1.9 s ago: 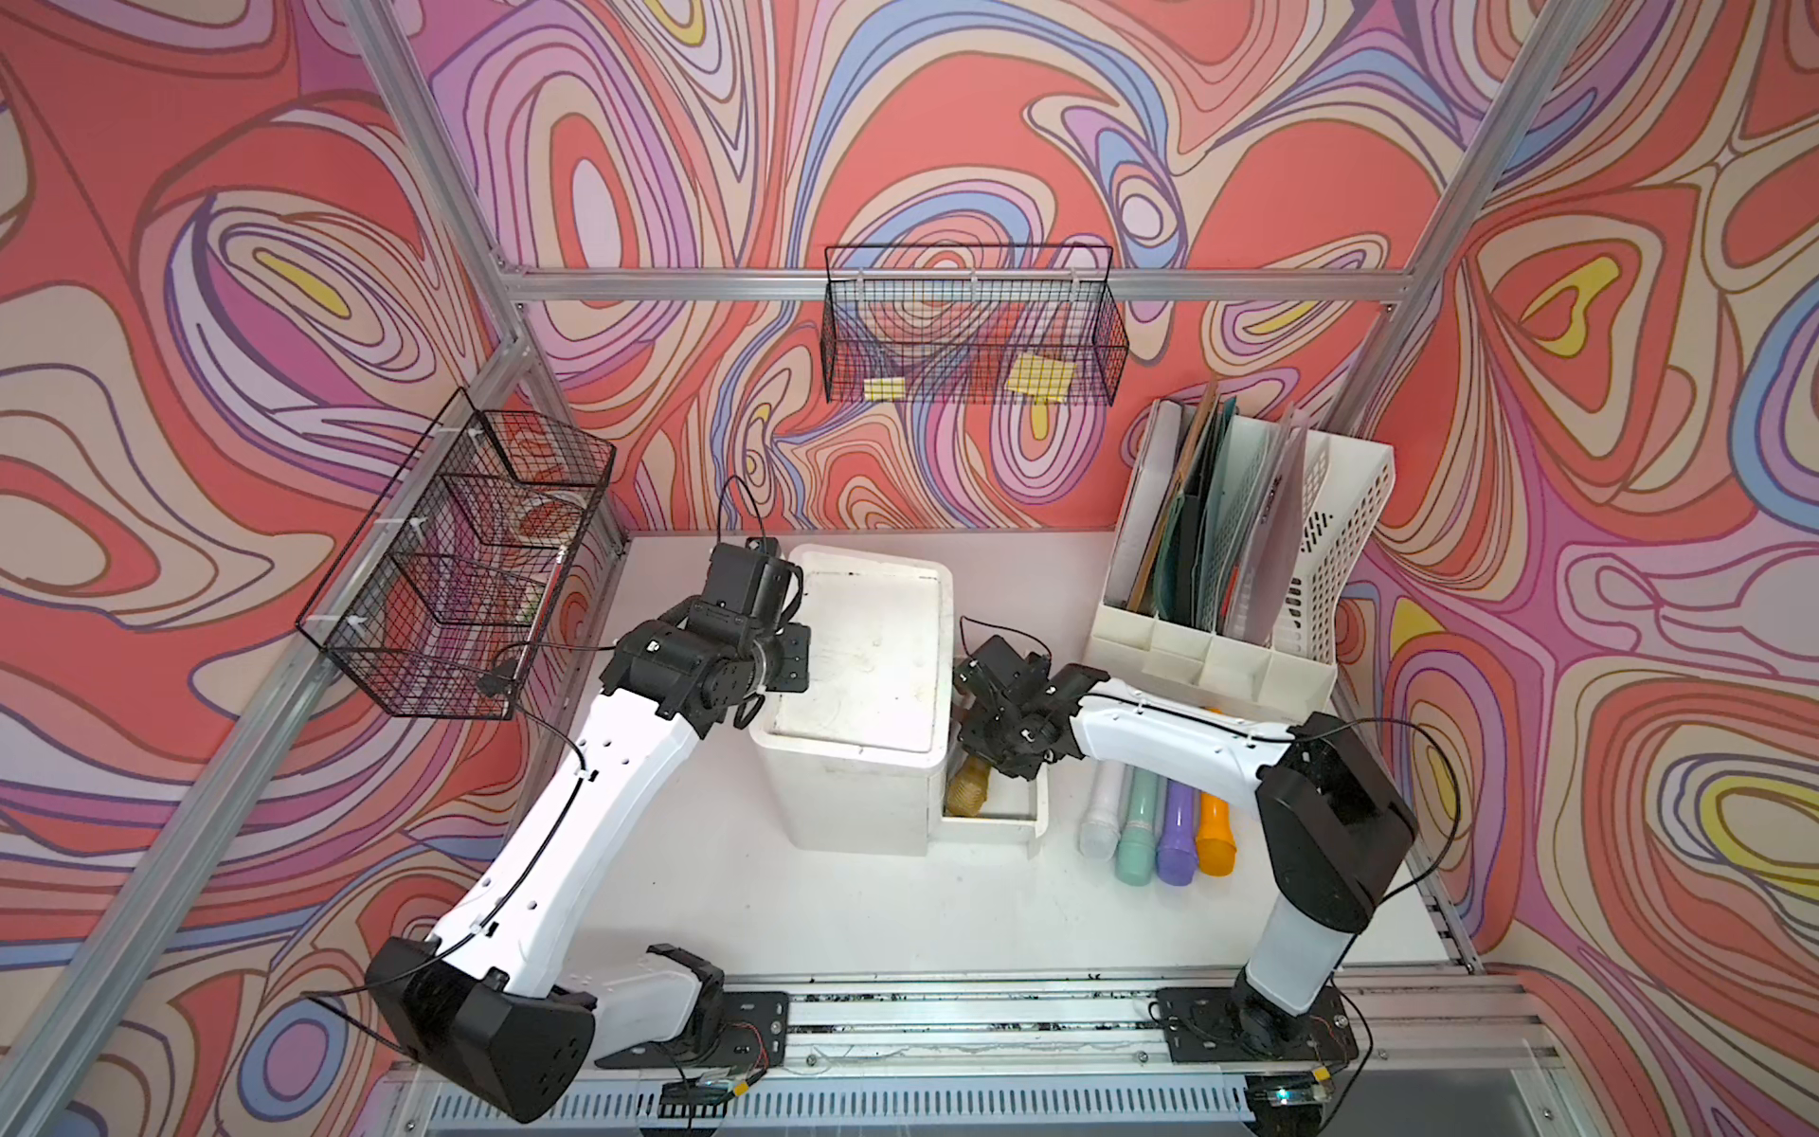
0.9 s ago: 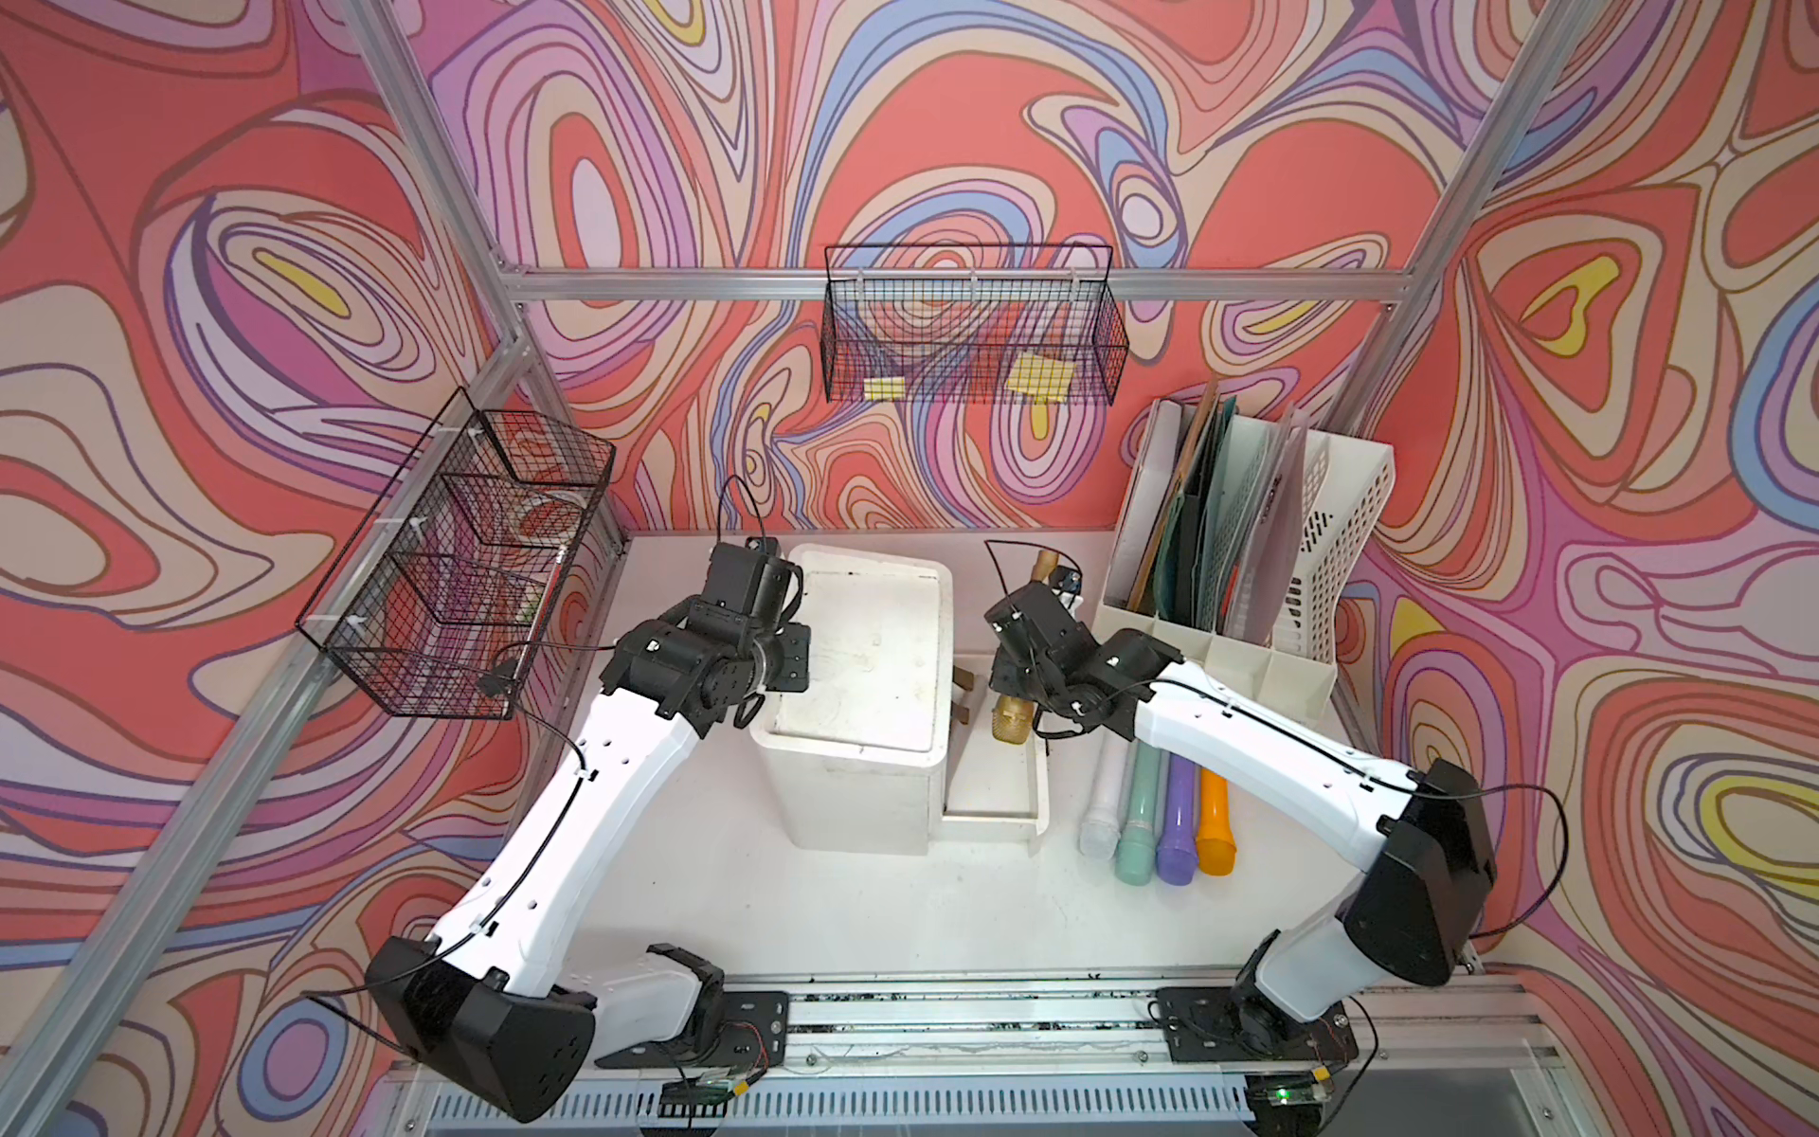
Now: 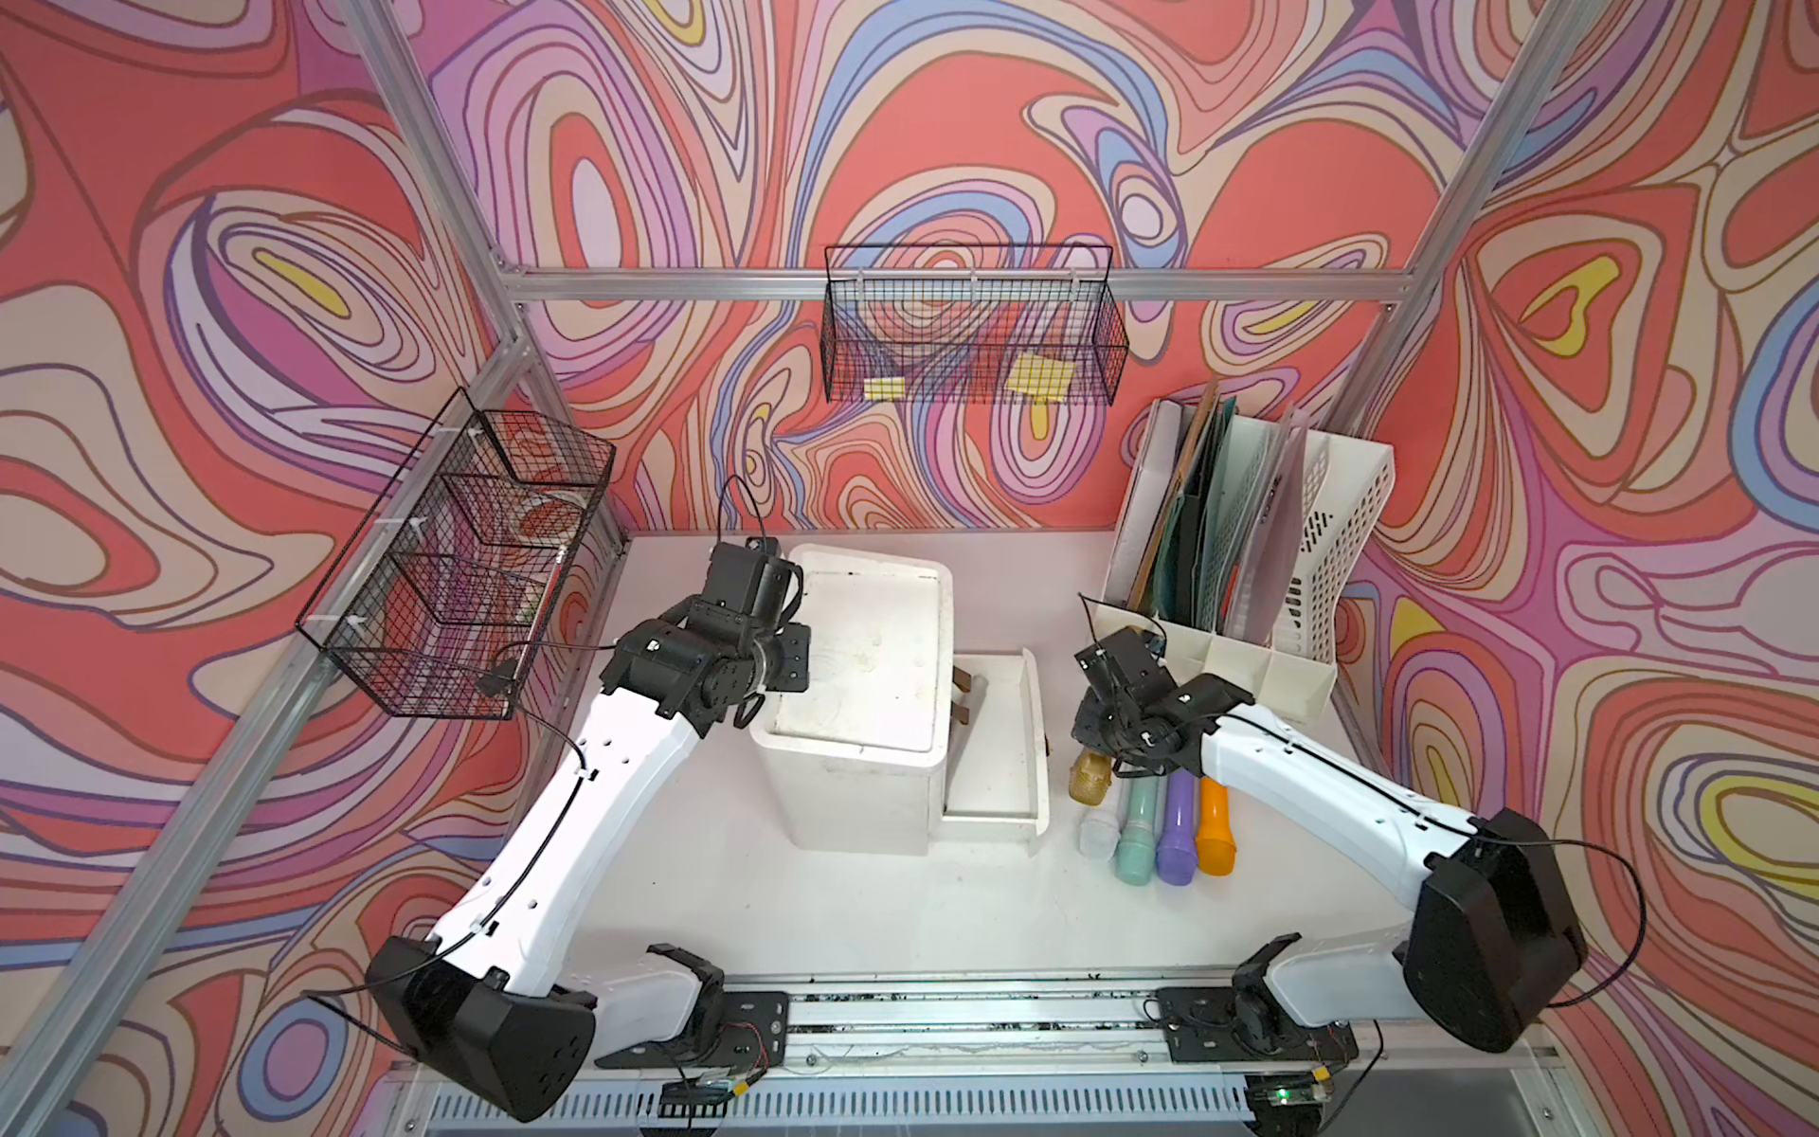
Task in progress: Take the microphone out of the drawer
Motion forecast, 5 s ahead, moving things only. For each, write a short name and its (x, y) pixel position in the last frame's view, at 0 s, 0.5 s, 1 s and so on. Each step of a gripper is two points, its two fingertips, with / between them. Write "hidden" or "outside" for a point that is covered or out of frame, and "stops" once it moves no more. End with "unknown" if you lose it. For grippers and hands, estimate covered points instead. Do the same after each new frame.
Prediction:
gold microphone: (1100, 713) (1080, 748) (1077, 755) stops
right gripper: (1083, 733)/(1111, 739) (1066, 759)/(1091, 765) (1063, 762)/(1089, 768) (1061, 766)/(1087, 772) (1059, 758)/(1089, 765) (1059, 724)/(1090, 736) (1023, 710)/(1046, 727) (968, 716)/(985, 736) (951, 726)/(966, 748) stops

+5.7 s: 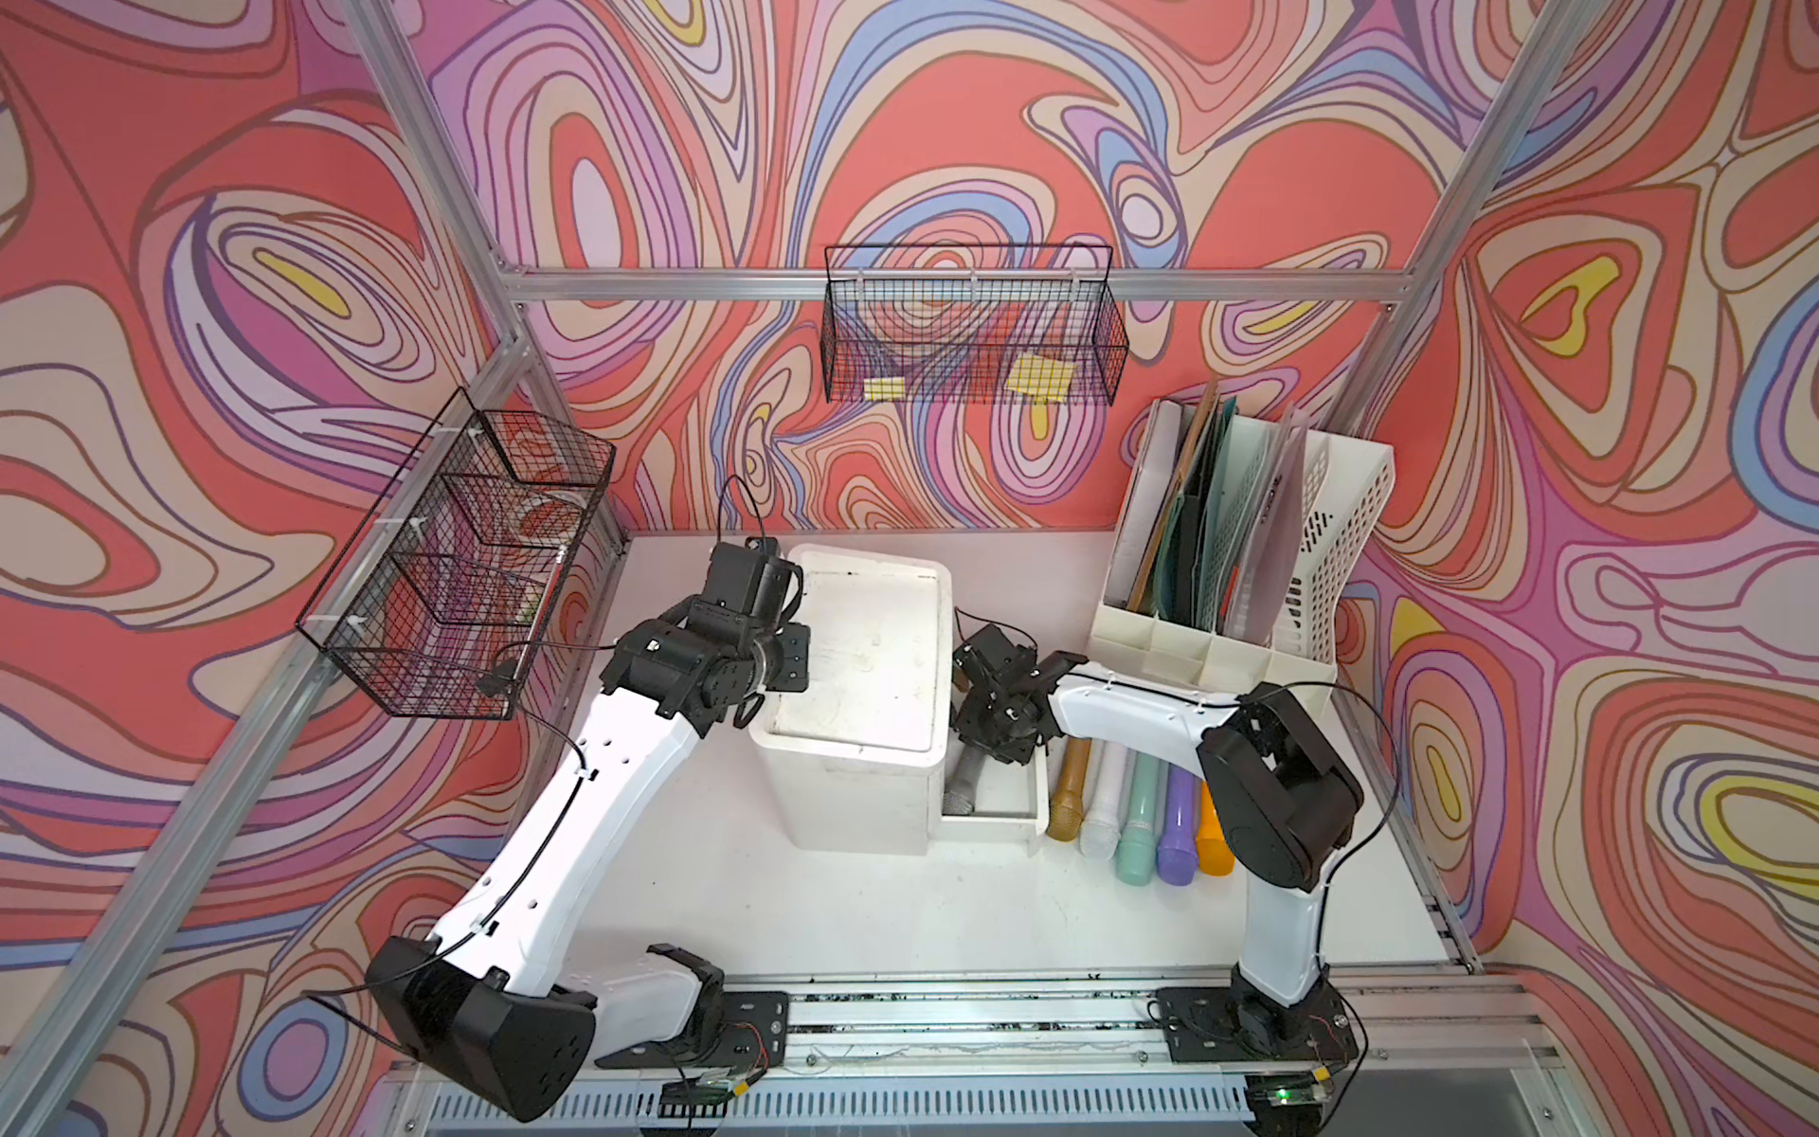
silver microphone: (972, 745) (988, 713) (1014, 684) (1082, 680) (1178, 711) (1255, 753) (1250, 788) stops
right gripper: (961, 736)/(983, 745) (973, 714)/(997, 721) (996, 696)/(1022, 702) (1067, 703)/(1093, 707) (1164, 726)/(1190, 728) (1241, 753)/(1266, 753) (1236, 775)/(1261, 775) (1233, 782)/(1259, 782) (1226, 780)/(1257, 778) (1219, 759)/(1256, 757) (1208, 718)/(1246, 721)

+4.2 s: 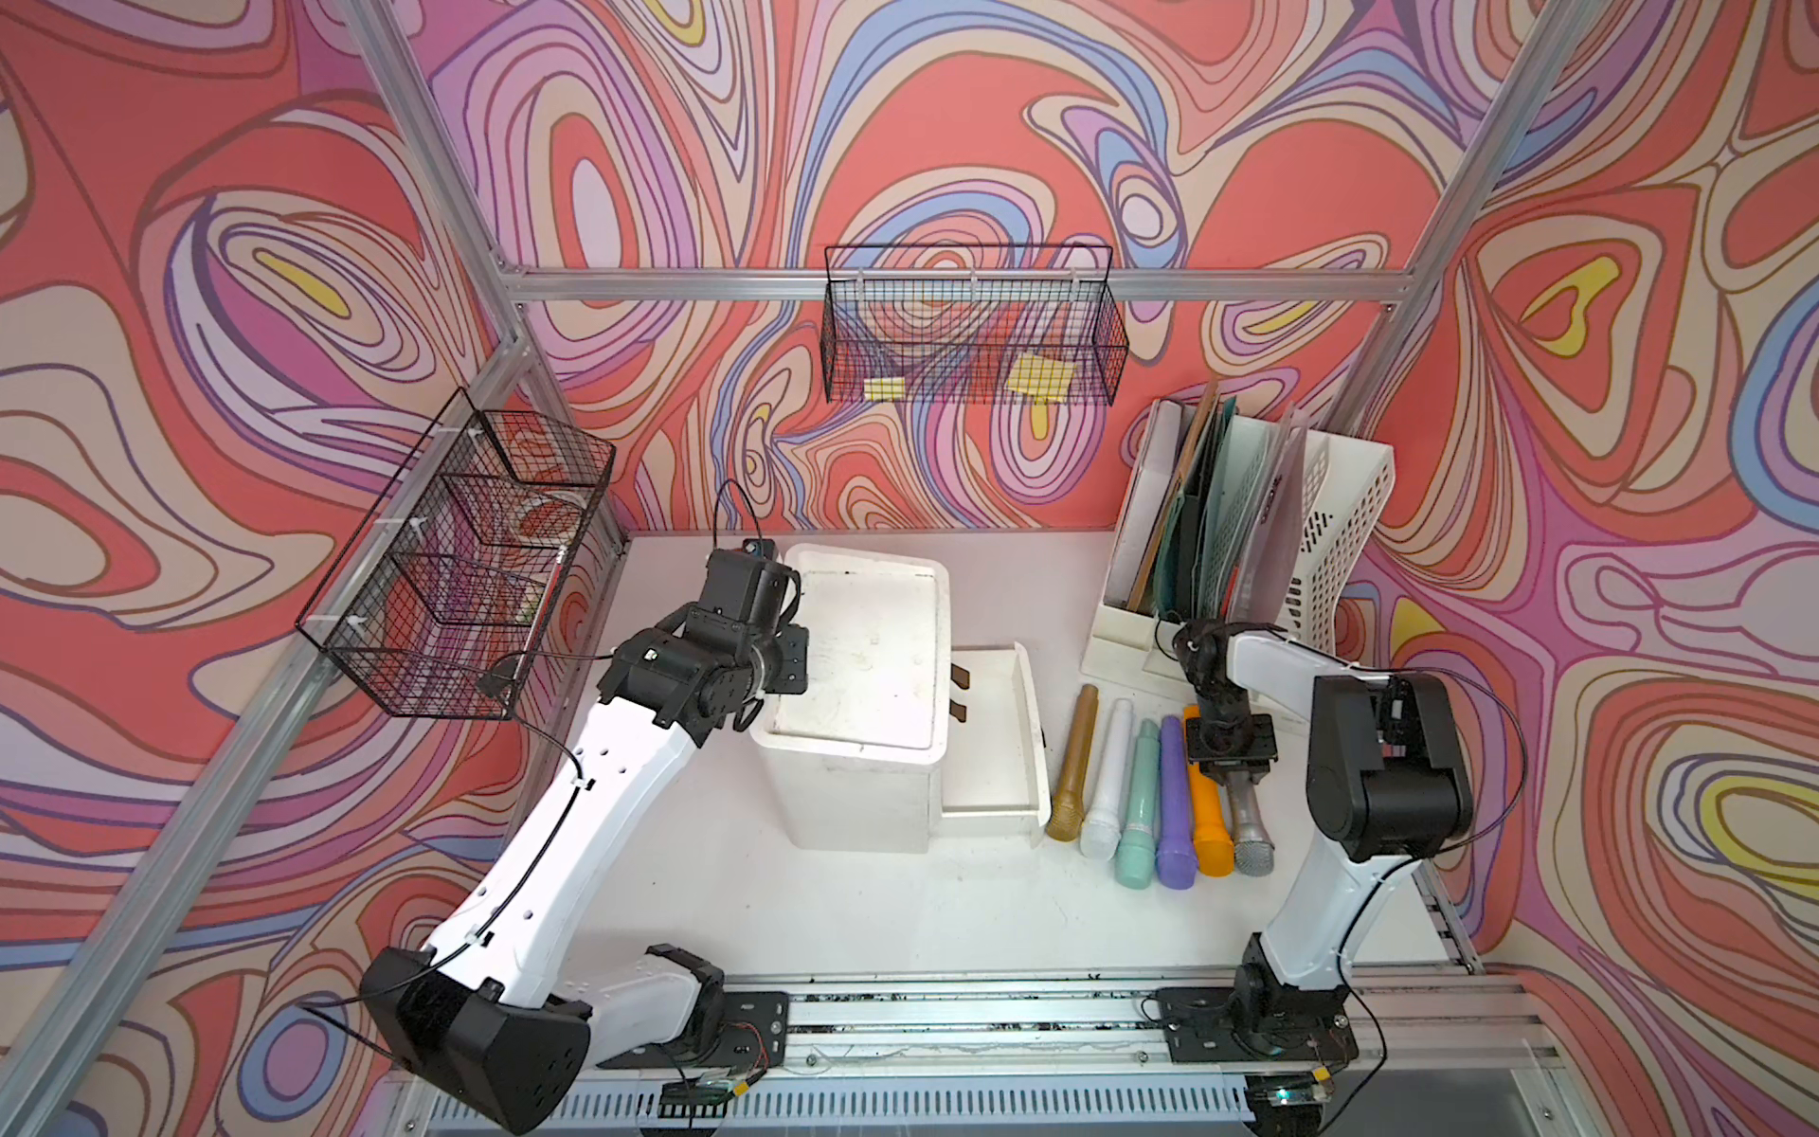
white plastic drawer: (983, 739) (983, 739) (983, 739) (981, 740) (970, 741) (924, 742) hidden hidden hidden hidden hidden
left gripper: (793, 685)/(793, 668) (793, 685)/(793, 668) (793, 685)/(793, 668) (793, 685)/(793, 668) (793, 685)/(793, 668) (793, 685)/(793, 668) (791, 685)/(791, 668) (795, 675)/(795, 656) (748, 662)/(745, 640) (735, 732)/(728, 709) (757, 746)/(753, 723)
right gripper: (1222, 779)/(1256, 776) (1217, 741)/(1256, 741) (1187, 706)/(1220, 714) (1114, 712)/(1132, 725) (1051, 715)/(1062, 725) (987, 721)/(994, 730) (952, 721)/(958, 732) (989, 694)/(995, 707) (1099, 677)/(1111, 686) (1157, 702)/(1174, 703) (1152, 703)/(1171, 708)

